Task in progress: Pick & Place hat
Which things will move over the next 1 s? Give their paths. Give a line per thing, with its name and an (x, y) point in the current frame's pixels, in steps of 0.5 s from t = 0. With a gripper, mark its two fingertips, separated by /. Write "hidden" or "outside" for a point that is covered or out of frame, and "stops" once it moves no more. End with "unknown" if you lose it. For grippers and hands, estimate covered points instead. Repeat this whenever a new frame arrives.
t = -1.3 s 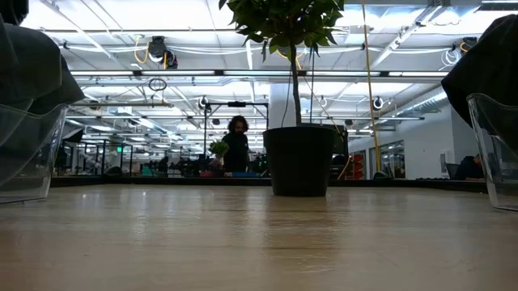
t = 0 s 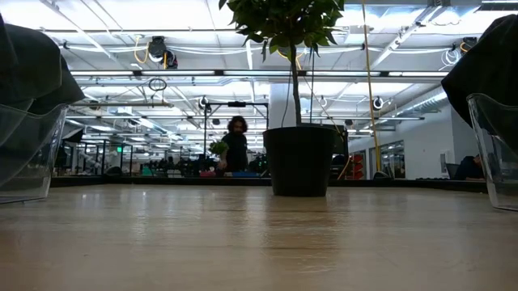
robot's left gripper: outside outside (113, 14)/(111, 8)
robot's right gripper: outside outside outside/(411, 25)

